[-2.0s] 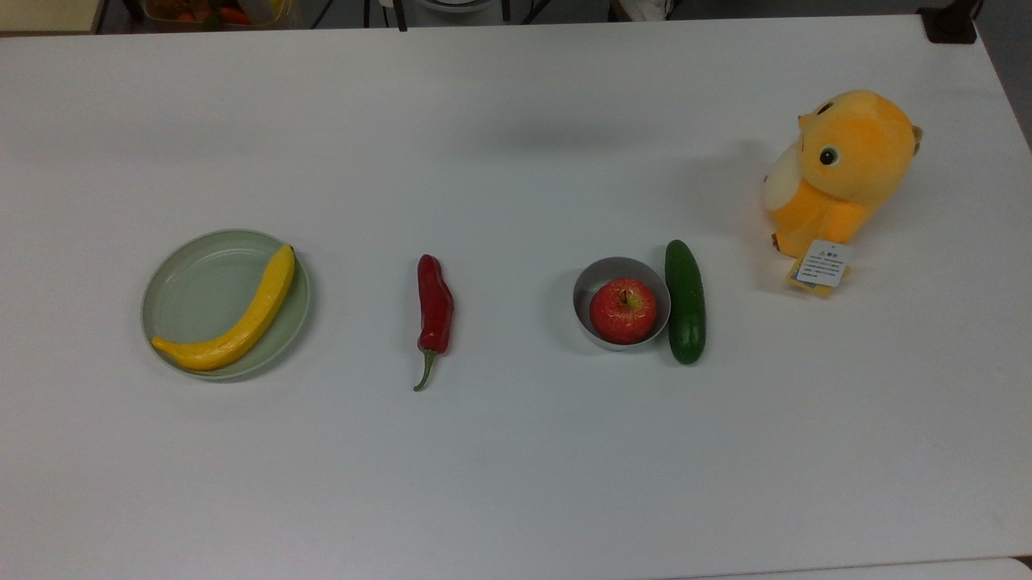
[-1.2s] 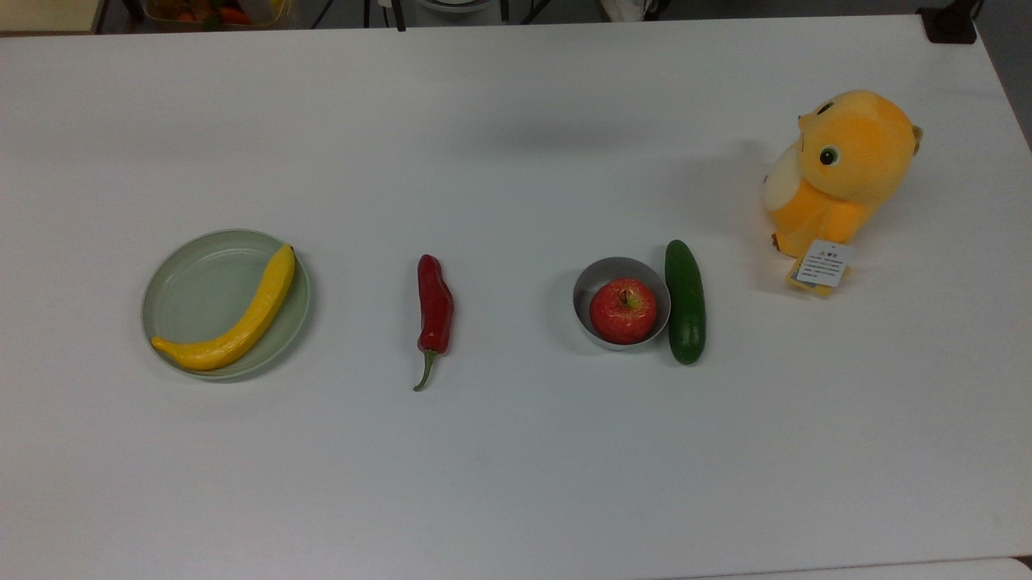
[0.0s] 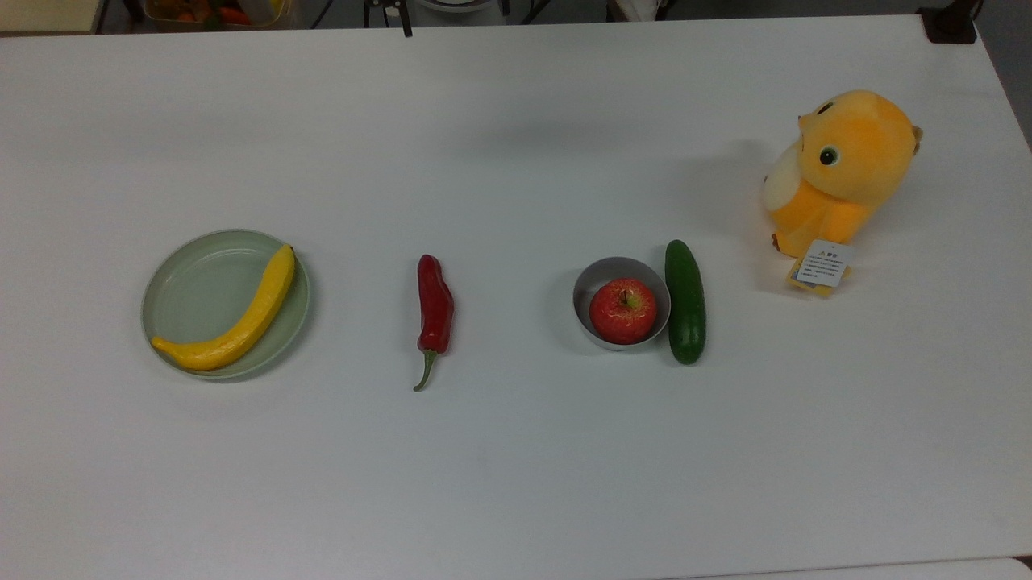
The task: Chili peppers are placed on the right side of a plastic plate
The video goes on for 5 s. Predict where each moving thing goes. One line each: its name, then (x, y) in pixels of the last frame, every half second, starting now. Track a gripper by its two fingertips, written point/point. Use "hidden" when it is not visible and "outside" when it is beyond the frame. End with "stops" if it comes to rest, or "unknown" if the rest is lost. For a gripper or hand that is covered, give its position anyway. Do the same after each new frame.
gripper: (410, 30)/(499, 12) (398, 121)/(487, 104) (389, 219)/(472, 205) (393, 276)/(471, 264) (401, 302)/(473, 290) (403, 310)/(472, 298) (415, 313)/(462, 304) (423, 313)/(453, 307) stops

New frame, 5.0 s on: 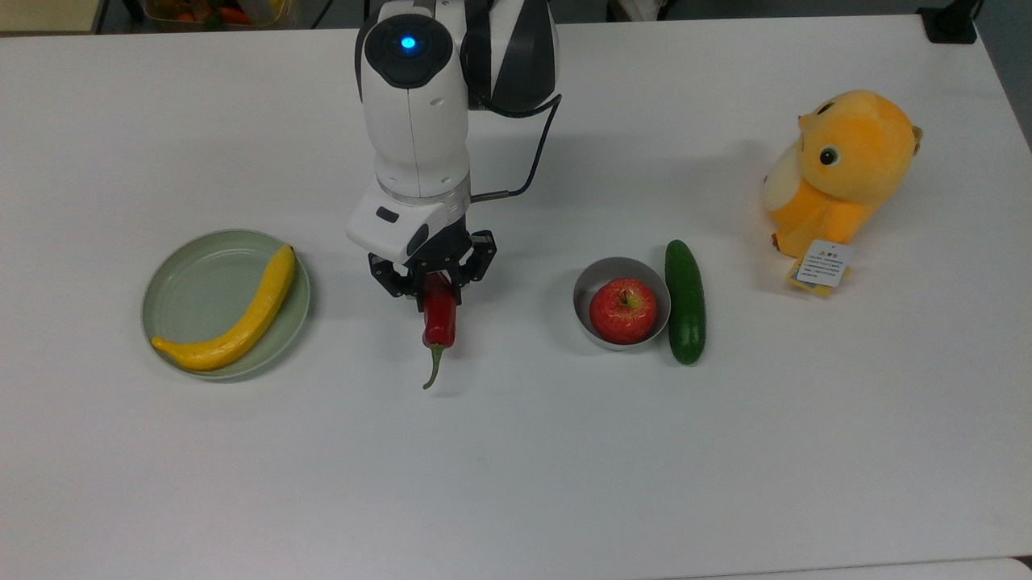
red chili pepper: (439, 308) (439, 308) (391, 288) (264, 264) (158, 240) (98, 255) (91, 276) (101, 292) (108, 306) stops
gripper: (422, 306)/(455, 300) (422, 306)/(455, 300) (377, 286)/(412, 281) (252, 258)/(290, 258) (143, 231)/(182, 231) (81, 250)/(119, 251) (80, 268)/(117, 268) (89, 284)/(126, 283) (70, 284)/(141, 282) (18, 262)/(108, 268) (29, 139)/(131, 147)

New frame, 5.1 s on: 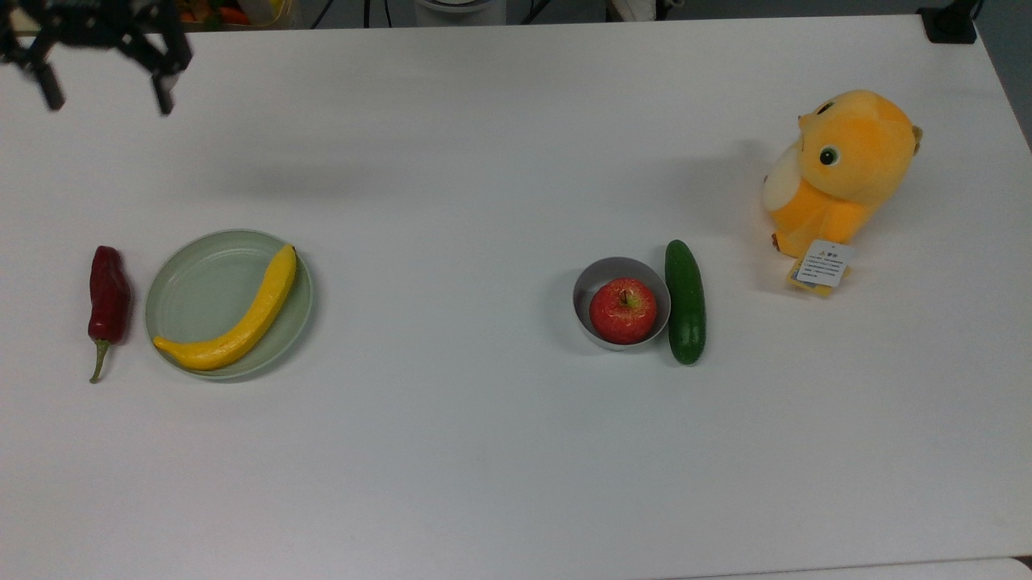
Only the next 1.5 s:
gripper: (62, 100)/(164, 106) outside outside (399, 10)/(490, 4)

